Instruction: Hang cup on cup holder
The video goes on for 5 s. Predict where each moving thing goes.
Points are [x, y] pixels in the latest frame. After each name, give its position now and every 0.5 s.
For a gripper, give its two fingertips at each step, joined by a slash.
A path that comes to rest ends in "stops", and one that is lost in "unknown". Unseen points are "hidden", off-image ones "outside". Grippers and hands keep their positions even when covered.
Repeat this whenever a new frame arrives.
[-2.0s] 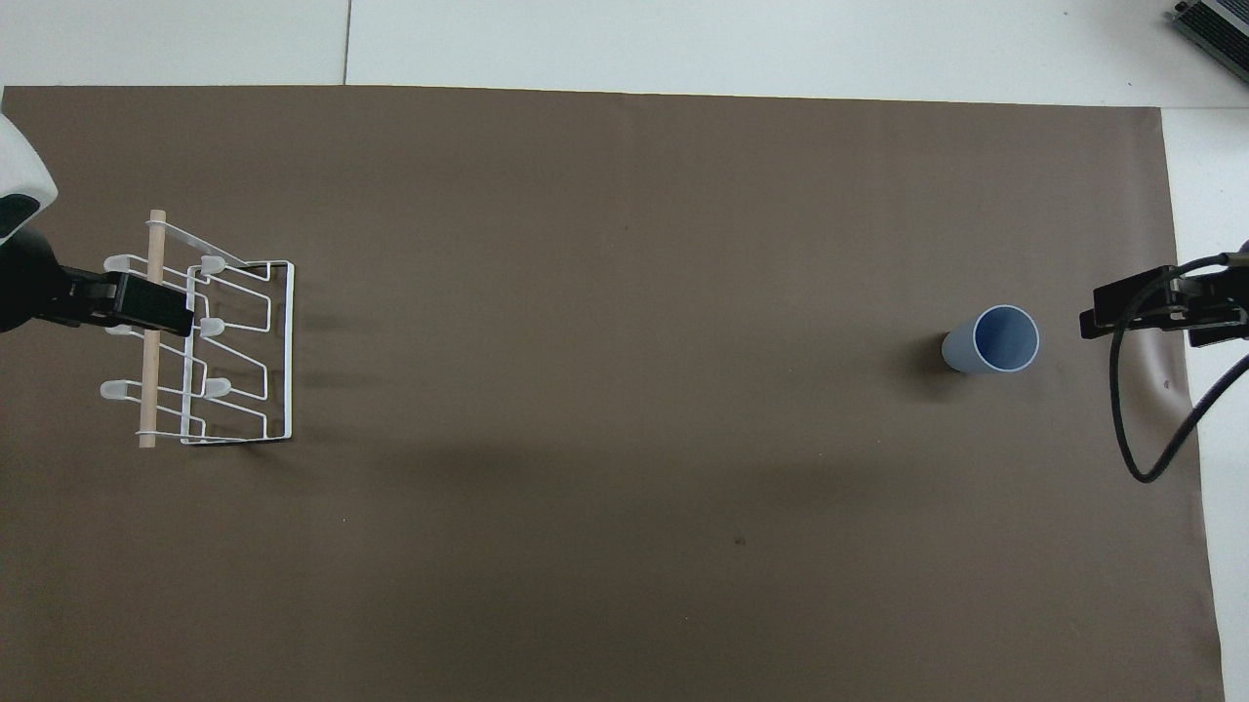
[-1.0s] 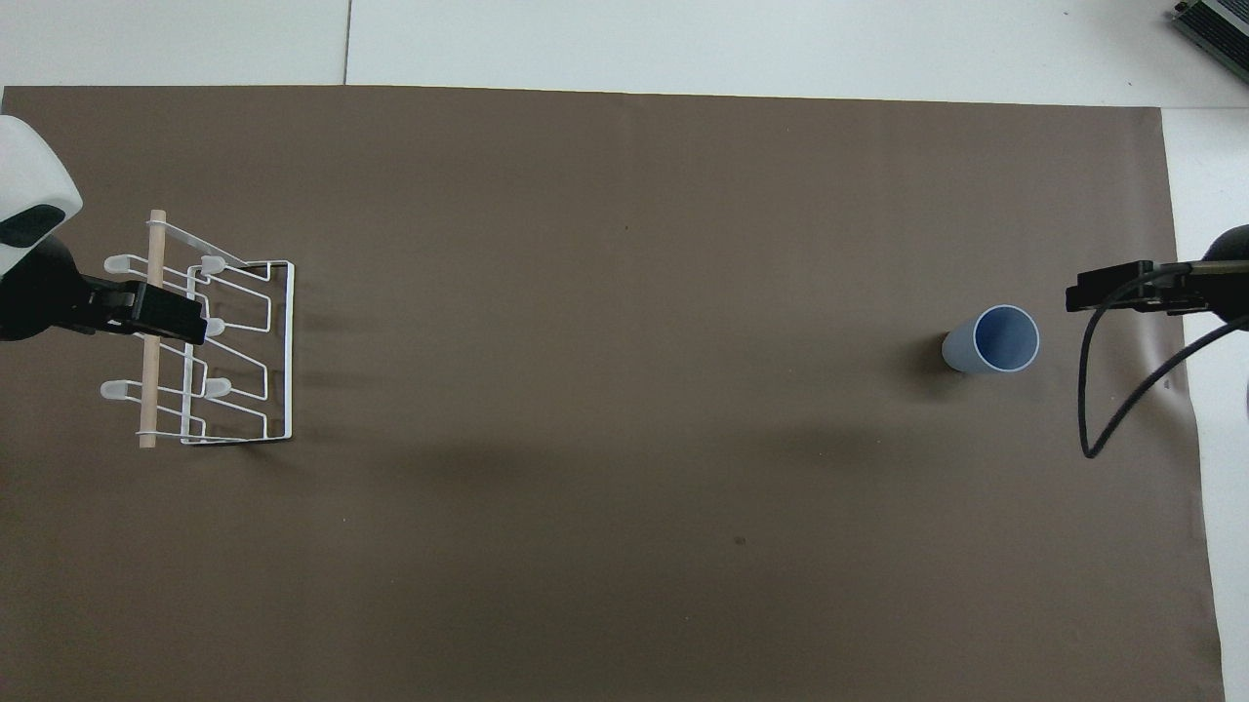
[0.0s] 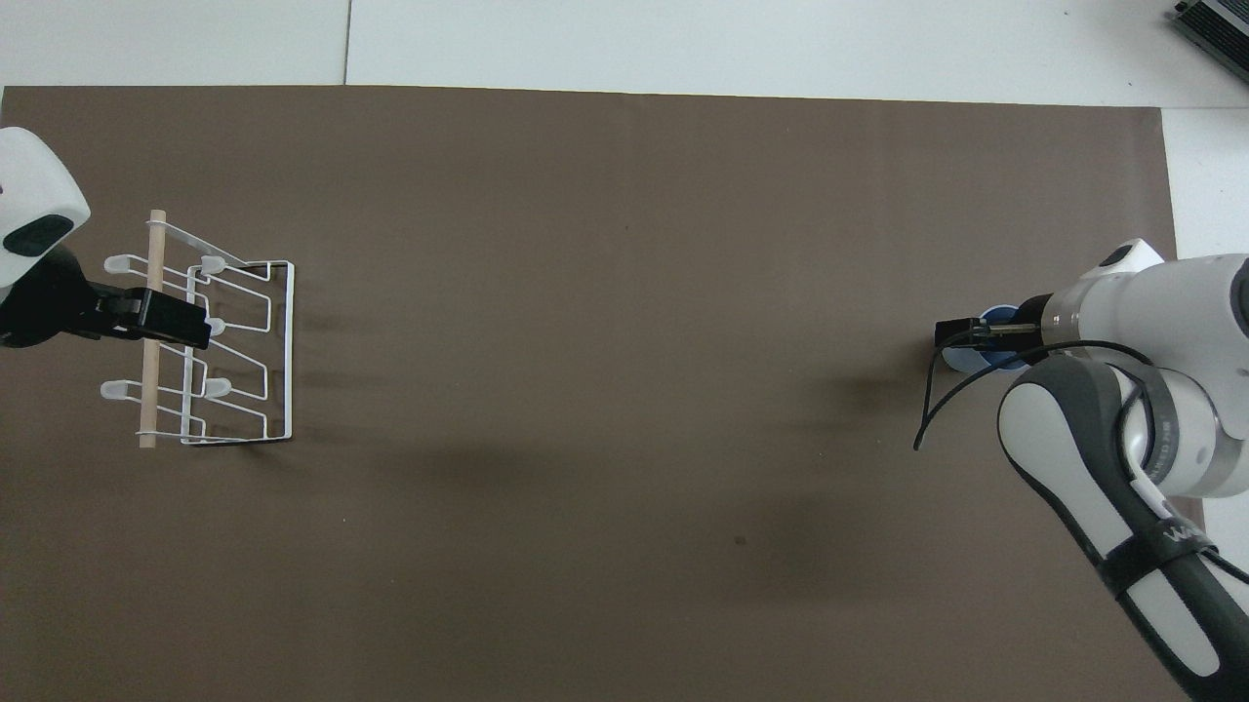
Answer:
light blue cup: [991, 341] [991, 341] [989, 345] [980, 355] [992, 359] [999, 370] [1006, 373] [1032, 344] [925, 286] [823, 243] [787, 194]
robot's left gripper: [199, 334]/[97, 325] [201, 336]/[100, 327] [204, 337]/[104, 328] [206, 328]/[104, 326] [246, 299]/[155, 335] [269, 248]/[204, 321] [260, 194]/[232, 297] [259, 174]/[252, 287] [284, 179]/[285, 295] [332, 173]/[341, 295] [406, 177]/[412, 306]
robot's right gripper: [1011, 337]/[940, 334] [981, 348]/[944, 347] [961, 349]/[957, 349] [966, 351]/[962, 351] [978, 368]/[974, 368] [982, 376]/[978, 376] [989, 367]/[985, 367] [1034, 340]/[1029, 340] [939, 286]/[936, 286] [858, 222]/[859, 220] [902, 91]/[909, 85]

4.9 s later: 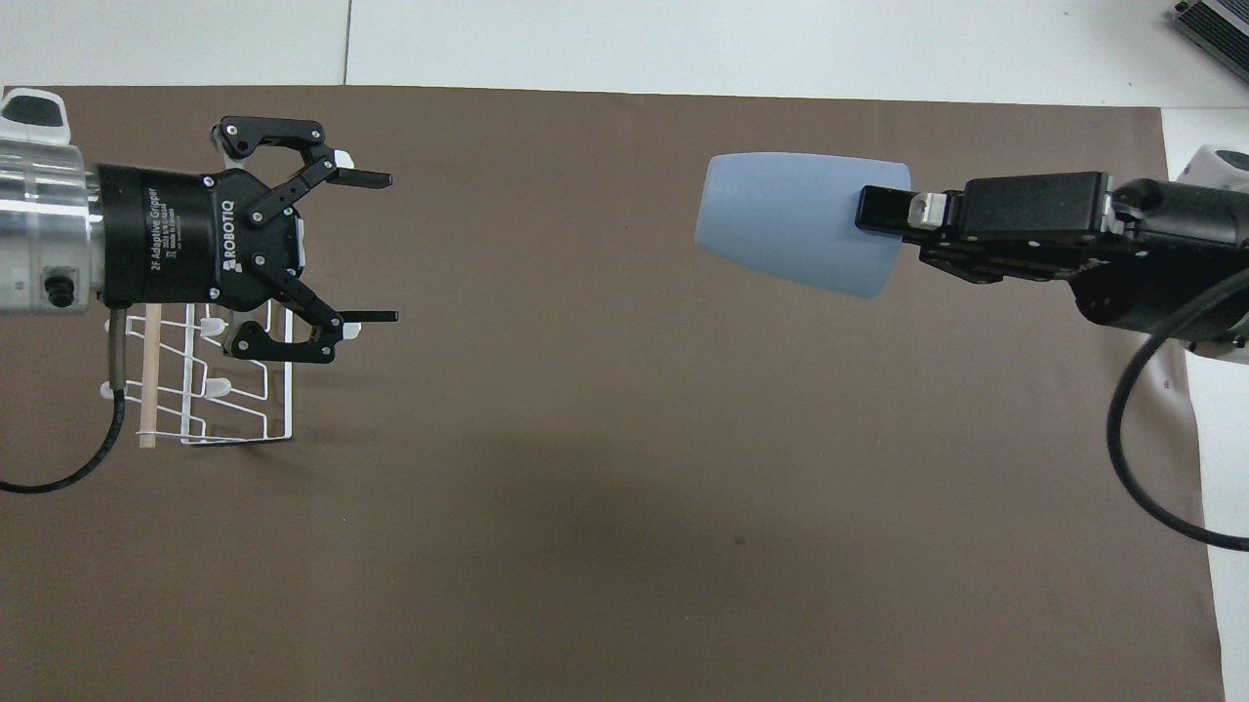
light blue cup: [804, 222] [738, 112] [570, 180] [500, 219] [429, 236] [412, 241] [412, 243] [414, 247] [403, 247] [351, 252] [288, 286]
robot's left gripper: [402, 182]/[407, 309] [398, 147]/[409, 287] [336, 138]/[350, 280] [287, 113]/[303, 266] [302, 88]/[319, 260] [358, 125]/[358, 292] [382, 158]/[377, 286] [385, 163]/[377, 288] [371, 161]/[363, 284] [325, 186]/[300, 284] [274, 233]/[228, 306]
robot's right gripper: [897, 139]/[903, 135] [720, 130]/[724, 125] [553, 223]/[551, 221] [465, 248]/[462, 246] [452, 245]/[449, 242] [449, 246]/[446, 243] [449, 246]/[446, 243] [457, 250]/[441, 238] [497, 267]/[445, 232] [587, 218]/[486, 249] [713, 191]/[619, 263]

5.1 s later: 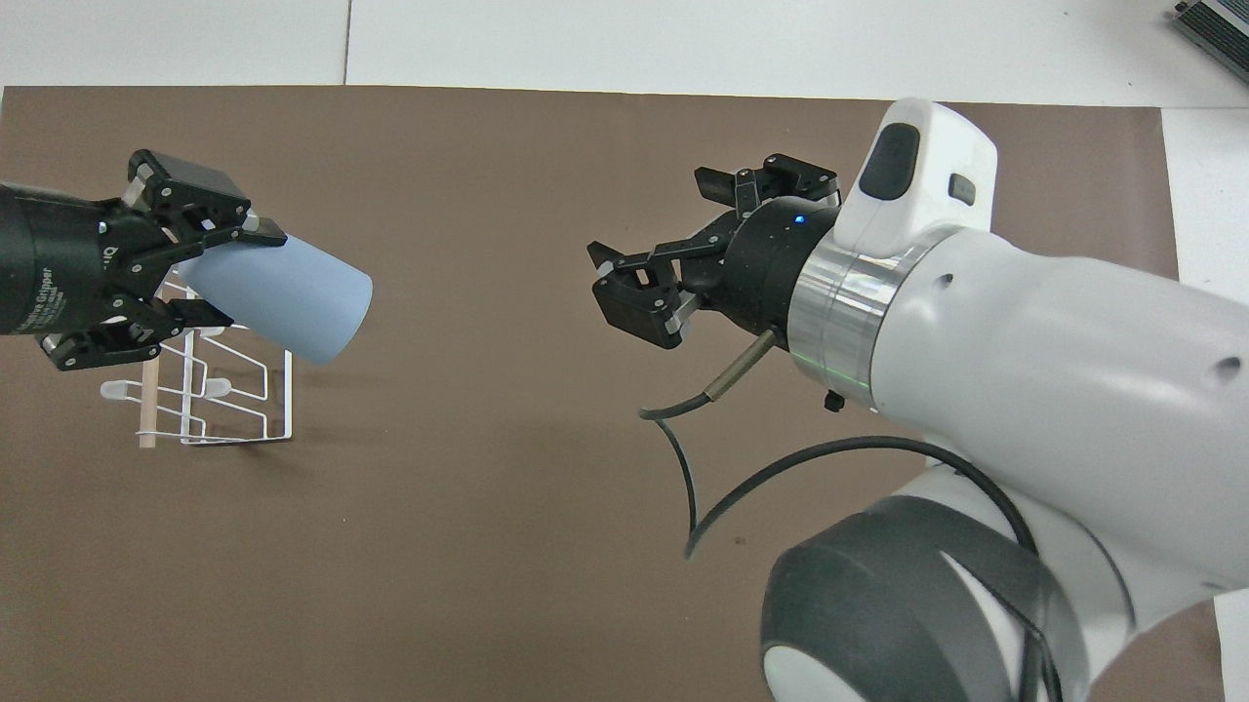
light blue cup: [277, 293] [247, 302] [188, 284] [154, 243] [173, 242] [192, 254] [235, 272] stops
robot's left gripper: [269, 241]/[220, 309] [213, 250]/[152, 297] [159, 232]/[95, 274] [159, 213]/[100, 253] [181, 210]/[124, 248] [199, 225]/[144, 261] [213, 222]/[142, 268] [178, 221]/[84, 254] [157, 268]/[48, 279] [119, 313]/outside [144, 328]/[31, 330]
robot's right gripper: [734, 208]/[646, 283] [1024, 217]/[929, 268] [1114, 280]/[1014, 298] [1117, 357]/[1017, 360] [1125, 358]/[1024, 359] [1135, 354]/[1032, 355] stops

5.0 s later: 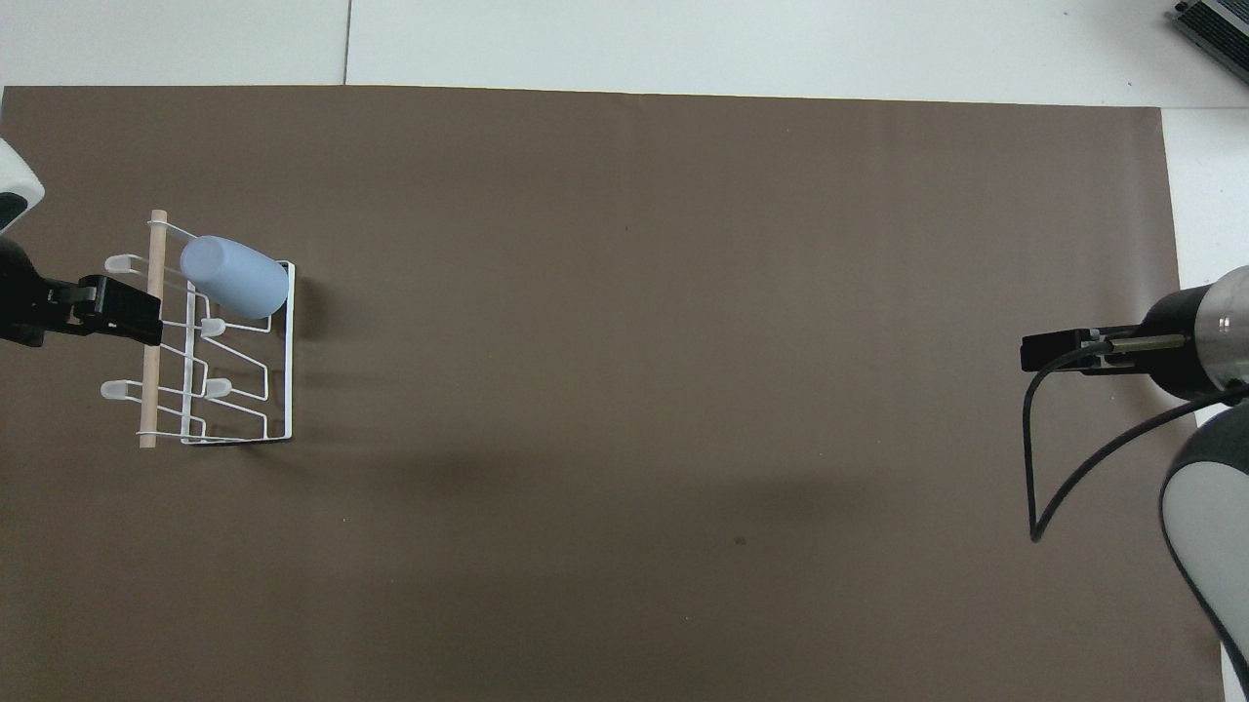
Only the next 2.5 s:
robot's left gripper: [145, 329]/[32, 331] [141, 331]/[26, 333] [141, 332]/[26, 335] [124, 345]/[6, 340] [127, 313]/[12, 309] [136, 329]/[22, 325]

